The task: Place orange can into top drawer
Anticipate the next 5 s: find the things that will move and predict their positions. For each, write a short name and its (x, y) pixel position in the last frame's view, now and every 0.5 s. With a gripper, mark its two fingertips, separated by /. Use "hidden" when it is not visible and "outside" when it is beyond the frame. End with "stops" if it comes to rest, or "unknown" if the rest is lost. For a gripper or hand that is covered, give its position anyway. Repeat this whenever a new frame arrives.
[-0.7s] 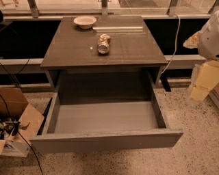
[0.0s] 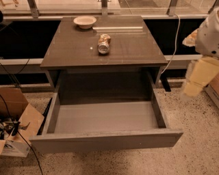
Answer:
robot gripper with yellow fingers: (186, 97)/(184, 42) (169, 92)/(175, 42) (153, 87)/(167, 42) (135, 81)/(154, 41) (116, 73)/(135, 40) (101, 67)/(120, 40) (96, 66)/(115, 40) (92, 60)/(110, 39) (93, 52)/(109, 37) (94, 46)/(107, 35) (91, 45)/(104, 36)

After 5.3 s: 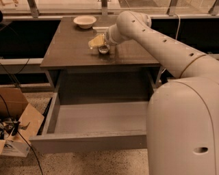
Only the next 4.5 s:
orange can: (103, 44) (102, 42) (102, 38) (102, 44) (98, 66) (99, 87) (100, 98) (103, 103) (103, 105) (102, 105)
robot gripper with yellow fingers: (90, 46)/(102, 37) (91, 45)/(102, 39) (94, 42)/(103, 36) (95, 49)/(103, 41) (94, 72)/(101, 63) (96, 93)/(103, 84) (97, 104)/(104, 95) (100, 108)/(106, 100) (100, 109)/(106, 101) (98, 111)/(106, 100)

